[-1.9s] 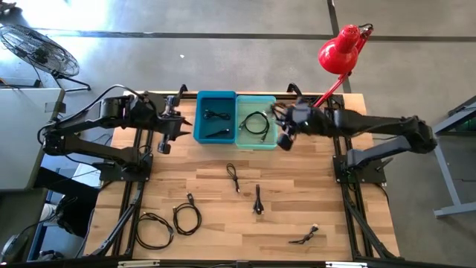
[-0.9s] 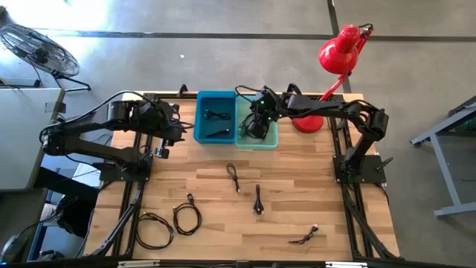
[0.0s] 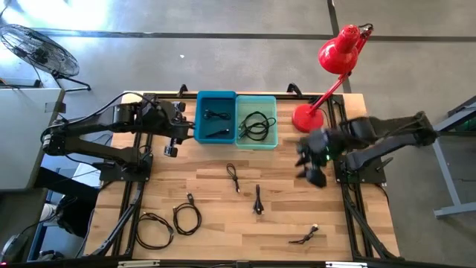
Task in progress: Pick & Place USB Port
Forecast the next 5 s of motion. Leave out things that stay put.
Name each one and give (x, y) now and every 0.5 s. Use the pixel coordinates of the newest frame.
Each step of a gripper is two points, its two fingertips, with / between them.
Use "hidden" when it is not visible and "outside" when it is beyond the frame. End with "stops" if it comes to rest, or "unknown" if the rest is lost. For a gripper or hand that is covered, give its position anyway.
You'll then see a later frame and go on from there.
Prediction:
robot's left gripper: (196, 129)/(195, 136) (197, 138)/(195, 144) (193, 159)/(190, 165) (194, 172)/(190, 177) stops
robot's right gripper: (296, 179)/(295, 168) (293, 219)/(291, 208) (289, 244)/(290, 236) (263, 244)/(261, 237) (309, 249)/(301, 237) (295, 234)/(292, 221) (283, 226)/(284, 217) (291, 229)/(296, 224) (306, 235)/(311, 231) (290, 248)/(296, 242) (295, 246)/(300, 240)

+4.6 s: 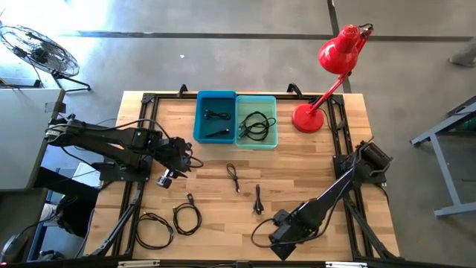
short twisted black USB cable: hidden hidden hidden hidden hidden hidden hidden (242, 170) (234, 154) (229, 145) (223, 136)
robot's left gripper: (190, 172)/(187, 177) (192, 173)/(189, 178) (192, 172)/(189, 178) (192, 172)/(189, 178) (192, 172)/(189, 178) (193, 169)/(190, 174) (201, 166)/(198, 172) (211, 146)/(207, 161) (222, 141)/(219, 159) (228, 135)/(228, 150) (230, 135)/(230, 136)
robot's right gripper: (290, 247)/(296, 241) (296, 247)/(301, 240) (294, 245)/(298, 238) (295, 247)/(299, 239) (295, 245)/(298, 238) (291, 236)/(291, 235) (275, 227)/(275, 227) (249, 184)/(249, 183) (234, 149)/(234, 149) (231, 149)/(231, 149) (233, 147)/(233, 144)

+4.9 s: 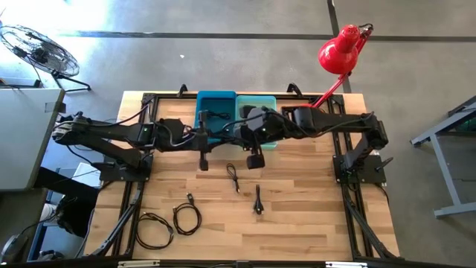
short twisted black USB cable: (225, 139) (214, 123) (208, 113) (209, 116) (215, 126) (218, 128) stops
robot's left gripper: (230, 136)/(230, 138) (221, 123)/(221, 123) (208, 107)/(208, 107) (209, 105)/(209, 105) (208, 100)/(208, 106) (200, 130)/(198, 138) (181, 165)/(180, 173) (162, 197)/(160, 205) (157, 206)/(157, 215) (158, 213)/(157, 221) (159, 212)/(158, 214)
robot's right gripper: (233, 146)/(232, 144) (244, 130)/(245, 117) (264, 108)/(269, 94) (268, 107)/(271, 96) (262, 108)/(265, 97) (259, 109)/(261, 98) (253, 114)/(254, 106) (251, 139)/(250, 131) (250, 149)/(248, 141) stops

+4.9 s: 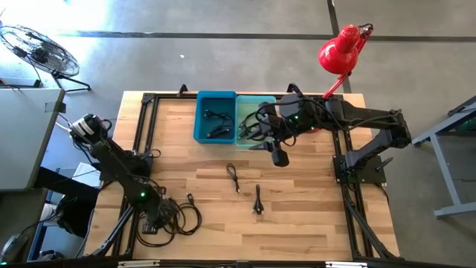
large coiled black cable: (155, 229) (158, 215) (164, 197) (179, 159) (194, 127) (207, 116) (213, 112) (213, 109) (223, 95) (257, 87) (254, 119)
robot's left gripper: (159, 211)/(158, 217) (153, 210)/(153, 210) (166, 180)/(166, 180) (170, 126)/(170, 127) (189, 112)/(189, 112) (202, 99)/(202, 100) (205, 94)/(206, 95) (206, 93)/(207, 95) (197, 90)/(201, 97) (181, 93)/(185, 100) (182, 101)/(184, 109)
robot's right gripper: (250, 149)/(248, 140) (250, 149)/(248, 141) (249, 133)/(248, 124) (237, 126)/(237, 117) (225, 119)/(225, 108) (224, 123)/(222, 110) (222, 124)/(221, 111) (220, 116)/(220, 115) (228, 105)/(228, 104) (257, 96)/(257, 96) (255, 119)/(255, 119)

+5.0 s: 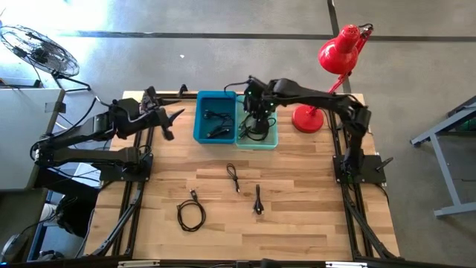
robot's left gripper: (182, 101)/(185, 108) (182, 105)/(184, 113) (185, 135)/(184, 143) (185, 142)/(183, 150) (180, 143)/(179, 150) (170, 151)/(168, 158) (168, 152)/(166, 159) (168, 149)/(165, 156) (168, 149)/(165, 156) (168, 149)/(165, 156) (175, 154)/(172, 161)
robot's right gripper: (255, 118)/(255, 117) (253, 122)/(254, 116) (256, 112)/(259, 100) (262, 136)/(265, 126) (265, 159)/(273, 150) (256, 179)/(267, 173) (257, 195)/(268, 190) (255, 194)/(264, 190) (256, 195)/(263, 192) (253, 201)/(263, 196) (254, 200)/(255, 199)

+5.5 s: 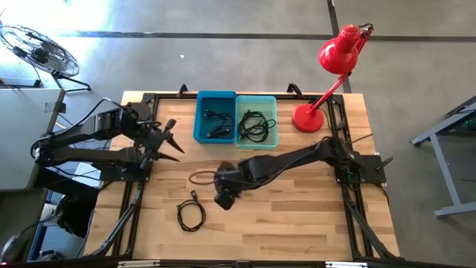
short folded black USB cable: hidden hidden (211, 150) (212, 148) (212, 147) (211, 143) (206, 133) (207, 123) (214, 122) stops
robot's left gripper: (184, 154)/(180, 161) (202, 151)/(197, 158) (212, 149)/(207, 157) (216, 138)/(213, 146) (216, 143)/(213, 149) (215, 144)/(215, 145) (204, 128)/(204, 128) (204, 128)/(204, 128) (209, 130)/(209, 133) (208, 115)/(207, 123) (202, 137)/(199, 144)
robot's right gripper: (228, 187)/(229, 186) (214, 158)/(214, 157) (218, 155)/(218, 154) (220, 153)/(220, 152) (220, 155)/(220, 154) (220, 158)/(221, 151) (236, 141)/(242, 128) (242, 132)/(248, 119) (244, 131)/(249, 119) (251, 133)/(256, 120) (269, 133)/(275, 120)

